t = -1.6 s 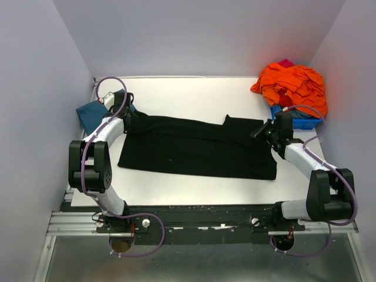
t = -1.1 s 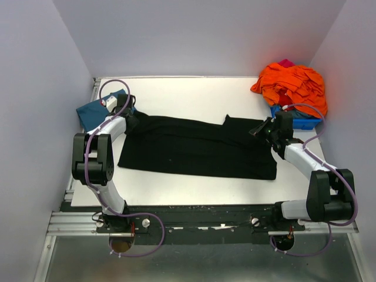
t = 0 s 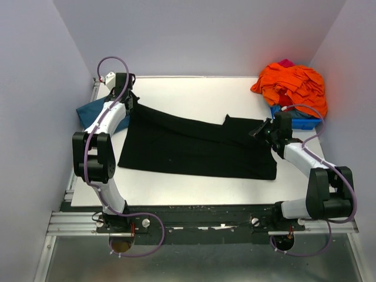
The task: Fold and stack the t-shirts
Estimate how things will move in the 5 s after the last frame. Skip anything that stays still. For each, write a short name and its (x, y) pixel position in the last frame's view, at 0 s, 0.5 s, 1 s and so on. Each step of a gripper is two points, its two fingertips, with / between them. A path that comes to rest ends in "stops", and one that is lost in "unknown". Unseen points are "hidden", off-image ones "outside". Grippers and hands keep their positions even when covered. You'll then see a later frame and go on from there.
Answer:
robot's left gripper: (131, 102)/(131, 102) (131, 112)/(131, 112) (131, 109)/(131, 109) (130, 109)/(130, 109) (130, 109)/(130, 109) (131, 101)/(131, 101) (135, 94)/(135, 94) (136, 95)/(136, 95) (135, 106)/(135, 106) stops
robot's right gripper: (251, 133)/(251, 133) (246, 119)/(253, 124) (228, 113)/(235, 116) (224, 115)/(231, 118) (227, 116)/(227, 116) (233, 105)/(233, 105) (239, 88)/(239, 88) (243, 96)/(243, 96) (240, 110)/(244, 111) (235, 101)/(244, 104) (245, 106)/(258, 111)

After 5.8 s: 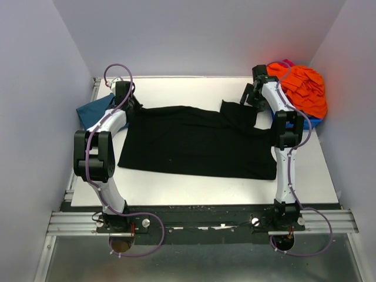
robot's right gripper: (243, 108)/(256, 112) (244, 106)/(255, 110) (235, 107)/(246, 109) (234, 107)/(243, 109) (232, 109)/(236, 110) (235, 109)/(235, 109) (236, 95)/(251, 100) (240, 106)/(254, 112) (240, 105)/(253, 113) (236, 105)/(246, 113) (240, 108)/(245, 111)

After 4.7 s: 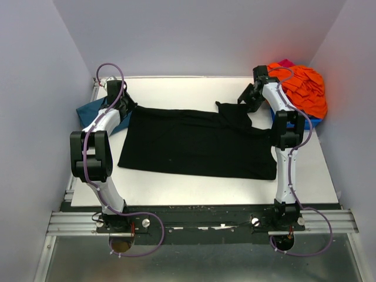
robot's left gripper: (134, 104)/(134, 104) (134, 104)/(134, 104) (134, 104)/(134, 104) (134, 106)/(134, 106) (130, 106)/(130, 106) (128, 110)/(128, 110) (128, 105)/(128, 105) (129, 104)/(129, 104) (126, 115)/(126, 115) (127, 136)/(127, 136) (124, 135)/(124, 135)
robot's right gripper: (237, 106)/(245, 113) (242, 109)/(244, 110) (248, 107)/(248, 107) (253, 95)/(253, 95) (254, 99)/(254, 99) (256, 101)/(256, 101) (265, 96)/(265, 96) (263, 94)/(263, 94) (263, 113)/(263, 113) (258, 151)/(258, 151) (262, 144)/(262, 144)

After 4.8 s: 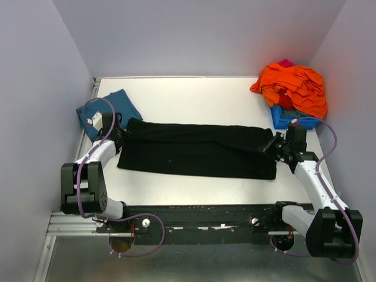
robot's left gripper: (124, 136)/(124, 136) (125, 135)/(125, 135) (127, 134)/(127, 134) (127, 129)/(138, 119) (180, 122)/(193, 118) (208, 127)/(220, 125) (211, 134)/(222, 132) (213, 136)/(225, 136) stops
robot's right gripper: (260, 149)/(260, 149) (264, 146)/(264, 146) (268, 146)/(268, 146) (256, 137)/(269, 145) (240, 130)/(250, 136) (233, 135)/(243, 140) (236, 139)/(244, 142) (238, 135)/(241, 136) (237, 138)/(237, 138) (214, 166)/(225, 170) (249, 142)/(258, 147)

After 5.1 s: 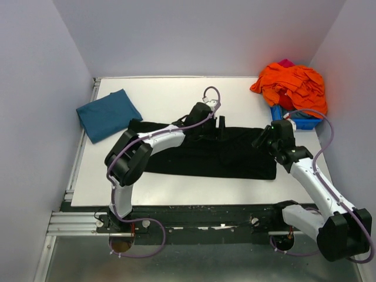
robot's left gripper: (216, 135)/(228, 137) (235, 149)/(245, 156) (234, 154)/(241, 159) (240, 164)/(240, 164) (230, 171)/(230, 171) (231, 169)/(237, 177) (237, 161)/(243, 167) (223, 163)/(231, 170) (222, 163)/(230, 170) (223, 161)/(231, 167) (221, 145)/(231, 149)
robot's right gripper: (254, 143)/(262, 148) (256, 142)/(256, 142) (249, 142)/(249, 142) (247, 144)/(247, 144) (247, 146)/(247, 146) (249, 145)/(249, 145) (253, 143)/(253, 143) (250, 162)/(250, 162) (253, 168)/(253, 168) (252, 163)/(252, 163) (252, 159)/(252, 159)

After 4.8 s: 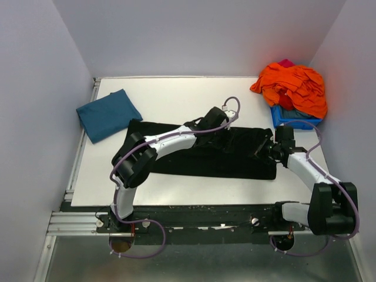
black t-shirt: (197, 150) (197, 151) (197, 151) (197, 151) (197, 150) (199, 149) (206, 153) (202, 155) (198, 156) stops
robot's left gripper: (224, 146)/(233, 151) (215, 147)/(225, 150) (196, 121)/(196, 121) (156, 126)/(156, 126) (155, 133)/(155, 133) (160, 150)/(160, 150) (180, 174)/(180, 174) (170, 158)/(170, 158) (170, 129)/(182, 126) (178, 123)/(187, 120) (184, 125)/(188, 124)
robot's right gripper: (250, 156)/(250, 156) (259, 157)/(259, 157) (259, 141)/(259, 141) (258, 140)/(258, 140) (249, 132)/(249, 132) (237, 119)/(237, 119) (218, 114)/(218, 114) (192, 103)/(193, 104) (219, 111)/(228, 115) (230, 132)/(240, 138) (228, 136)/(235, 141)

